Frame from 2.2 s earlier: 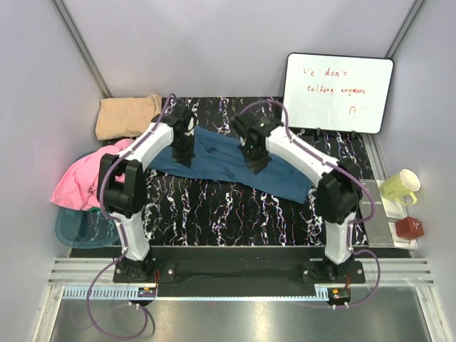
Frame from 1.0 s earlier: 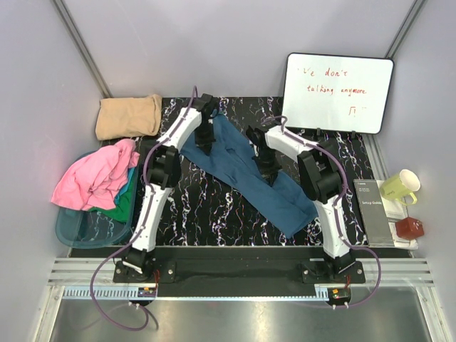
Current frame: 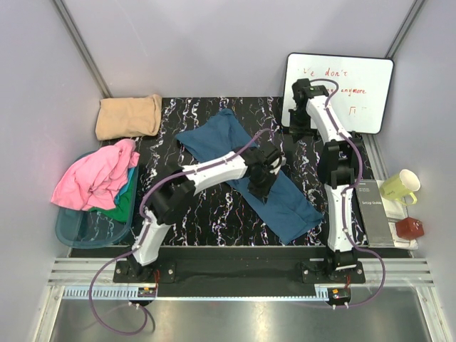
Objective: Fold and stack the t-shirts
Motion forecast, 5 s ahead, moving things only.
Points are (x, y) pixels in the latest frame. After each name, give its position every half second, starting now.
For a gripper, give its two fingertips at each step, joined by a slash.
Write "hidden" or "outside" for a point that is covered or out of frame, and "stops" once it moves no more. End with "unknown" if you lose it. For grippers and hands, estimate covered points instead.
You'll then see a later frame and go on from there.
blue t-shirt: (249, 175) (245, 177) (231, 181) (229, 182) (230, 182) (232, 180) (241, 177) stops
robot's left gripper: (265, 202)/(265, 202) (260, 217)/(260, 217) (212, 219)/(212, 219) (203, 201)/(203, 201) (205, 191)/(205, 191) (204, 190)/(204, 190) (204, 190)/(204, 190) (210, 175)/(213, 175) (193, 148)/(217, 148) (188, 147)/(212, 145) (185, 147)/(209, 145)
robot's right gripper: (294, 142)/(294, 142) (292, 142)/(292, 142) (275, 140)/(275, 140) (239, 140)/(239, 140) (237, 150)/(237, 150) (243, 149)/(243, 149) (259, 145)/(259, 145) (249, 134)/(268, 133) (261, 102)/(276, 110) (247, 112)/(260, 120) (246, 116)/(254, 122)

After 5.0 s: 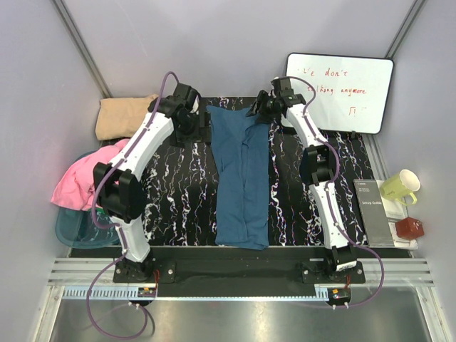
robot's left gripper: (185, 147)/(209, 145) (184, 148)/(208, 147) (184, 151)/(208, 149) (184, 155)/(208, 154) (184, 159)/(208, 158) (184, 160)/(208, 159) (187, 161)/(210, 160) (201, 195)/(222, 195) (216, 219)/(225, 219) (221, 228)/(221, 228) (217, 234)/(217, 234)
robot's right gripper: (246, 116)/(254, 122) (247, 125)/(255, 131) (252, 126)/(252, 126) (249, 119)/(249, 119) (251, 107)/(251, 107) (259, 122)/(259, 122) (260, 129)/(268, 131) (259, 126)/(279, 131) (222, 147)/(238, 148) (216, 139)/(232, 140) (216, 145)/(232, 148)

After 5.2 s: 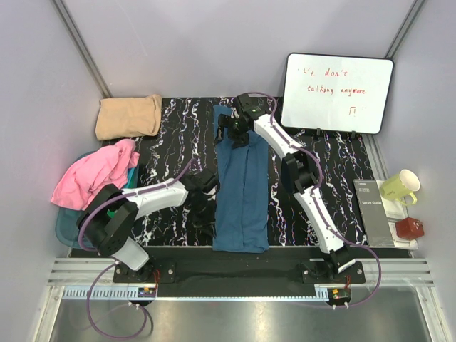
blue t-shirt: (242, 178) (243, 178) (243, 178) (243, 178) (243, 178) (243, 176) (243, 164) (243, 150) (245, 145) (249, 139) (252, 135)
robot's left gripper: (215, 236)/(215, 236) (203, 220)/(227, 220) (202, 235)/(224, 231) (212, 236)/(231, 229) (213, 242)/(221, 239) (217, 241)/(217, 241) (223, 205)/(223, 205) (222, 167)/(222, 167) (214, 156)/(233, 150) (211, 159)/(231, 154) (212, 170)/(231, 165)
robot's right gripper: (216, 145)/(232, 148) (230, 140)/(250, 141) (264, 191)/(285, 198) (268, 229)/(280, 238) (261, 238)/(270, 248) (263, 242)/(263, 242) (254, 202)/(254, 202) (250, 159)/(250, 159) (261, 148)/(261, 148) (266, 136)/(266, 136) (271, 141)/(291, 146)

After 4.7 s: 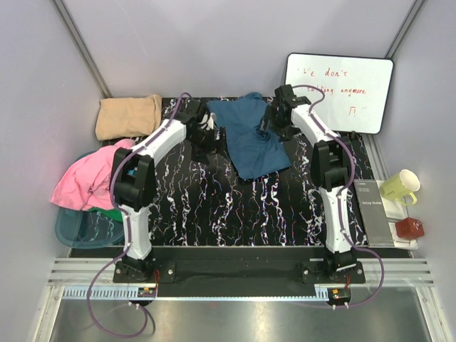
blue t-shirt: (252, 135) (252, 135) (250, 137) (245, 153) (243, 161) (243, 163) (242, 163) (241, 162) (239, 156) (240, 149) (240, 143)
robot's left gripper: (209, 164)/(229, 159) (224, 175)/(243, 170) (228, 175)/(247, 169) (214, 166)/(234, 160) (203, 186)/(223, 181) (203, 210)/(222, 202) (221, 205)/(221, 205) (218, 208)/(218, 208) (227, 168)/(227, 168) (228, 142)/(228, 142) (214, 133)/(228, 122)
robot's right gripper: (262, 135)/(278, 141) (275, 145)/(296, 151) (275, 159)/(275, 159) (264, 186)/(264, 186) (259, 195)/(277, 199) (260, 210)/(276, 216) (258, 204)/(260, 204) (258, 205)/(258, 205) (253, 169)/(253, 169) (256, 140)/(256, 140) (245, 117)/(253, 118)

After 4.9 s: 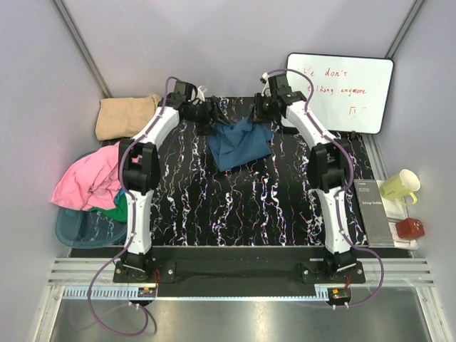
robot's left gripper: (217, 133)/(229, 124) (209, 140)/(224, 131) (216, 125)/(216, 125) (220, 130)/(220, 130) (218, 134)/(218, 134) (218, 129)/(218, 129) (211, 133)/(219, 128) (218, 135)/(223, 131) (223, 131)/(223, 131) (217, 130)/(222, 126) (222, 123)/(228, 119)
robot's right gripper: (249, 122)/(253, 123) (243, 113)/(259, 116) (266, 96)/(267, 96) (253, 118)/(253, 118) (250, 123)/(250, 123) (246, 126)/(246, 126) (246, 135)/(246, 135) stops

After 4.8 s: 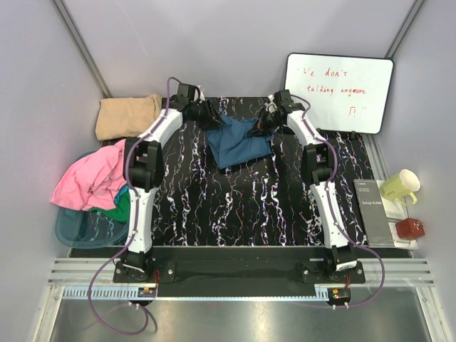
blue t-shirt: (239, 141) (240, 142) (239, 141) (241, 141) (248, 138) (249, 138) (247, 146) (242, 172) (241, 179) stops
robot's left gripper: (219, 127)/(224, 124) (230, 127)/(230, 127) (214, 119)/(214, 119) (202, 130)/(215, 119) (207, 131)/(221, 121) (245, 143)/(245, 143) (241, 156)/(241, 156) (230, 198)/(230, 198) (208, 158)/(230, 160) (201, 168)/(221, 164) (214, 167)/(218, 166)
robot's right gripper: (247, 136)/(247, 136) (248, 137)/(248, 137) (248, 137)/(248, 137) (249, 135)/(249, 135) (254, 120)/(264, 126) (267, 103)/(279, 110) (269, 108)/(286, 116) (268, 122)/(284, 130) (258, 158)/(271, 162) (256, 176)/(264, 178) (258, 178)/(258, 178)

